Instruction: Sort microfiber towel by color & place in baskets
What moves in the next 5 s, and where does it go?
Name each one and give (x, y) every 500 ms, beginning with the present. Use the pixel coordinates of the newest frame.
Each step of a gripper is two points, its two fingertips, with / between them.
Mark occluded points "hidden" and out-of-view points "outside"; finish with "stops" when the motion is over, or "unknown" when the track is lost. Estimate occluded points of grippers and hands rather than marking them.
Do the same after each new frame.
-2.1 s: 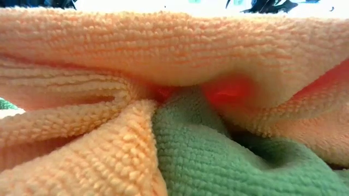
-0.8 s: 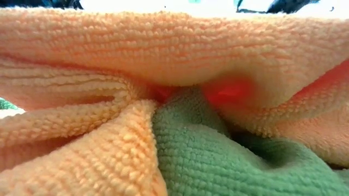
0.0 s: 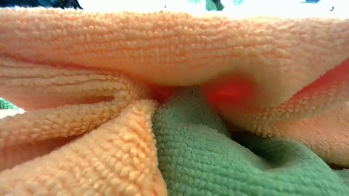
green microfiber towel: (214, 8) (206, 7) hidden hidden hidden hidden hidden hidden hidden hidden hidden

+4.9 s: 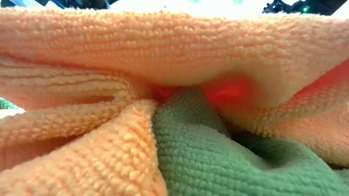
orange microfiber towel: (161, 90) (161, 90) (161, 90) (161, 90) (161, 90) (171, 86) (172, 62) (157, 32) (171, 29) (184, 26) (192, 30)
right gripper: outside outside outside outside outside outside (244, 42)/(248, 45) (227, 21)/(230, 23) outside outside outside

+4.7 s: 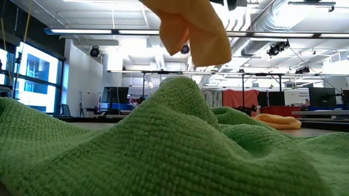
orange microfiber towel: (189, 24) (194, 34) (198, 44) (217, 46) hidden hidden hidden hidden hidden hidden hidden
right gripper: outside outside (191, 1)/(193, 2) (212, 2)/(214, 5) outside outside outside outside outside outside outside

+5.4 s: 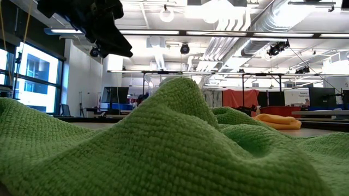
orange microfiber towel: (276, 122) (276, 122) (276, 122) (276, 122) (276, 122) (276, 122) (276, 122) (276, 122) (275, 119) (269, 107) (264, 91)
left gripper: (132, 56)/(131, 47) (132, 54)/(131, 46) (132, 52)/(131, 44) (132, 51)/(130, 43) (132, 51)/(131, 43) (133, 51)/(131, 44) (133, 51)/(131, 44) (134, 56)/(132, 49) (136, 64)/(135, 58) (136, 63)/(136, 56) (137, 62)/(136, 54)
right gripper: outside outside outside (261, 94)/(272, 95) (259, 88)/(269, 89) (258, 93)/(269, 94) (259, 114)/(269, 116) (256, 122)/(265, 124) (258, 119)/(265, 120) (261, 86)/(266, 87) (262, 60)/(267, 60)

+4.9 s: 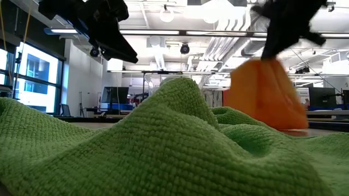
orange microfiber towel: (264, 97) (262, 65) (261, 34) hidden hidden hidden hidden hidden hidden hidden hidden
left gripper: (137, 62)/(136, 54) (137, 62)/(137, 54) (137, 62)/(137, 54) (138, 63)/(138, 56) (138, 65)/(139, 58) (139, 66)/(141, 60) stops

